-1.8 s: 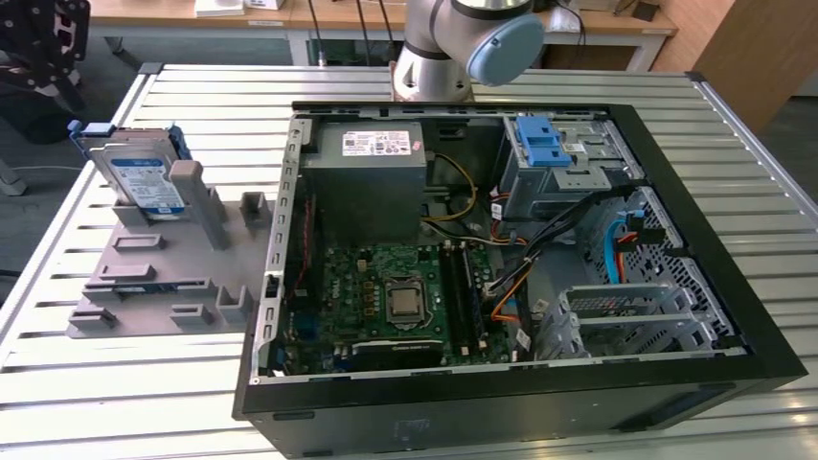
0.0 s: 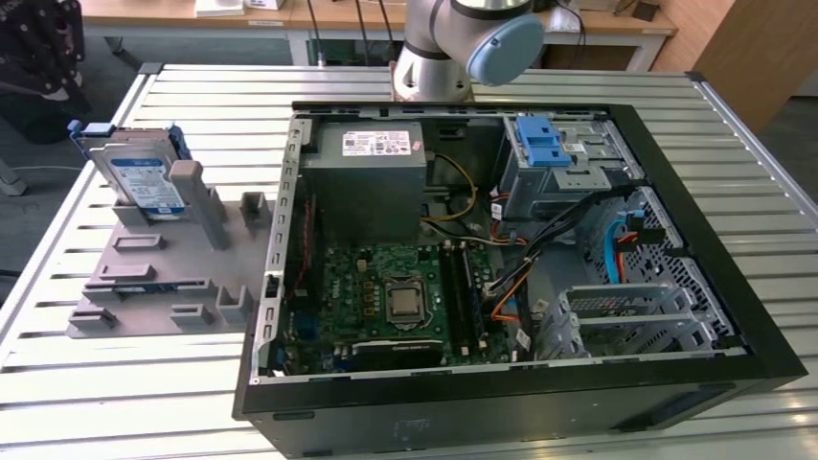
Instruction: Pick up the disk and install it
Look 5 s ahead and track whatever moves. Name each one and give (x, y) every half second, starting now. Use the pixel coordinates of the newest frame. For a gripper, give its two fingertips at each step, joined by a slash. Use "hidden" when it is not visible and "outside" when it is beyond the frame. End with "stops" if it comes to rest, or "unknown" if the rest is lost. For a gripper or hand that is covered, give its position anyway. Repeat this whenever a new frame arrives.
black two-finger gripper: (79, 116)/(87, 93) (78, 122)/(90, 96) (77, 128)/(93, 99) (76, 133)/(96, 102) (76, 139)/(99, 105) (79, 142)/(100, 108) (83, 146)/(102, 111) (87, 151)/(105, 116) (92, 156)/(107, 120) stops

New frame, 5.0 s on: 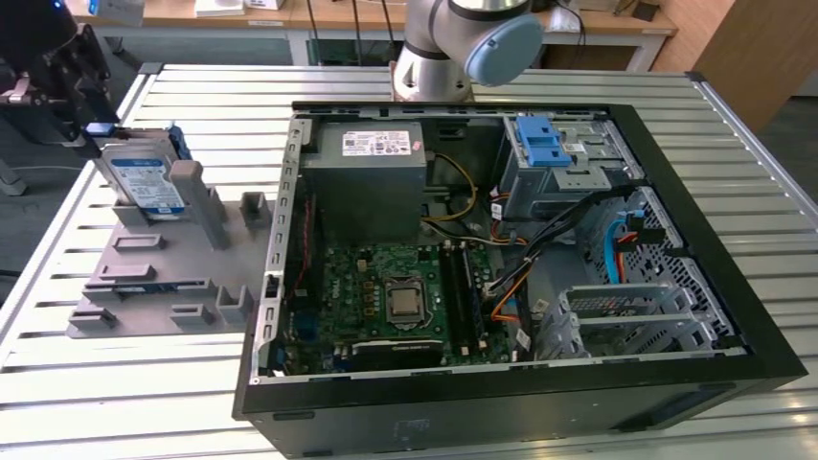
black two-finger gripper: (96, 158)/(110, 124) (100, 161)/(112, 127) (103, 163)/(113, 129) (103, 164)/(113, 130) (104, 164)/(114, 131) (105, 165)/(114, 132) (106, 166)/(115, 133) (107, 167)/(116, 134) (107, 169)/(117, 136) stops

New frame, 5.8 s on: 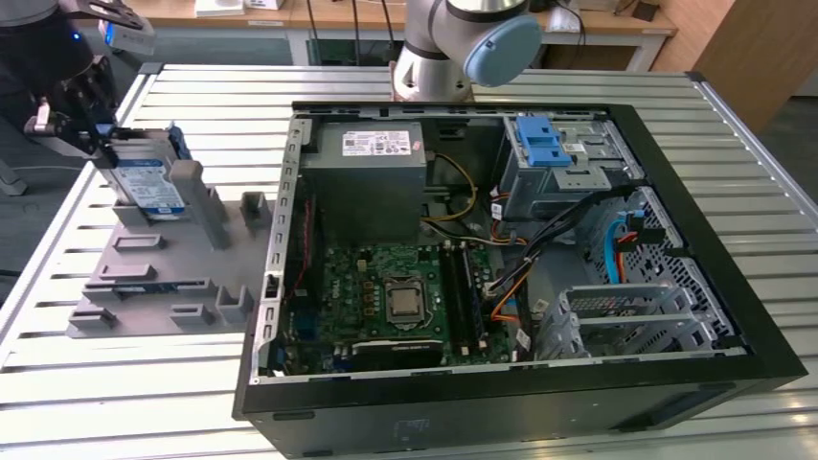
hard disk in blue caddy: (144, 172) (146, 174) (145, 173) (144, 171) (143, 168) (141, 165) (140, 163) (138, 161) stops
black two-finger gripper: (110, 167)/(116, 147) (111, 167)/(116, 151) (111, 166)/(116, 150) (110, 165)/(115, 148) (108, 163)/(113, 146) (105, 160)/(110, 144) (104, 158)/(109, 141) (102, 154)/(107, 138) stops

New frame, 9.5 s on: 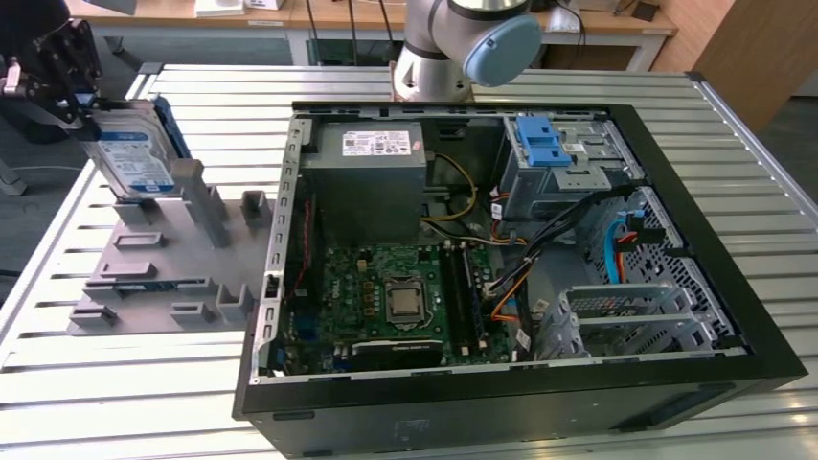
hard disk in blue caddy: (132, 148) (130, 146) (129, 144) (127, 141) (126, 139) (126, 138) stops
black two-finger gripper: (92, 141)/(97, 124) (91, 138)/(96, 122) (89, 135)/(95, 119) (87, 132)/(92, 116) (86, 130)/(91, 113) (85, 129)/(90, 113) (85, 129)/(90, 112) (84, 128)/(90, 111) stops

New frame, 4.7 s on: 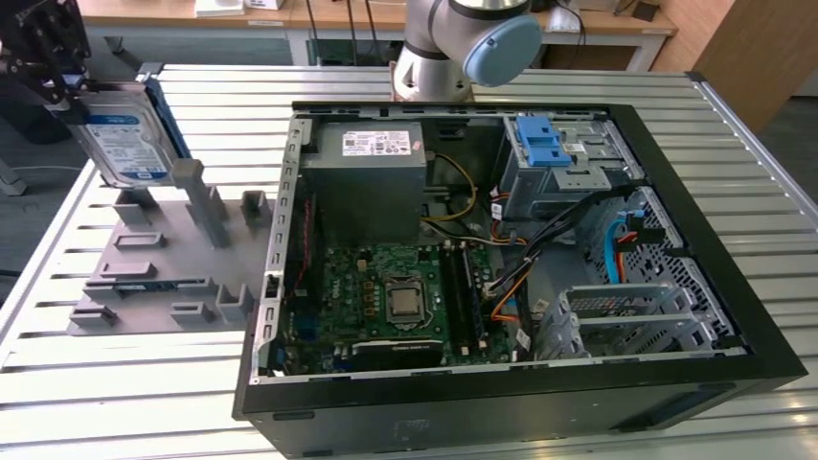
hard disk in blue caddy: (124, 134) (123, 132) (122, 130) (121, 127) (120, 125) (119, 122) (117, 119) (116, 117) (115, 114) stops
black two-finger gripper: (82, 124)/(87, 107) (80, 122)/(85, 105) (79, 120)/(84, 103) (77, 117)/(82, 101) (75, 114)/(81, 98) (73, 111)/(78, 94) (71, 108)/(77, 91) (70, 105)/(75, 88) (68, 103)/(73, 86) (66, 100)/(71, 83) (64, 97)/(69, 80)

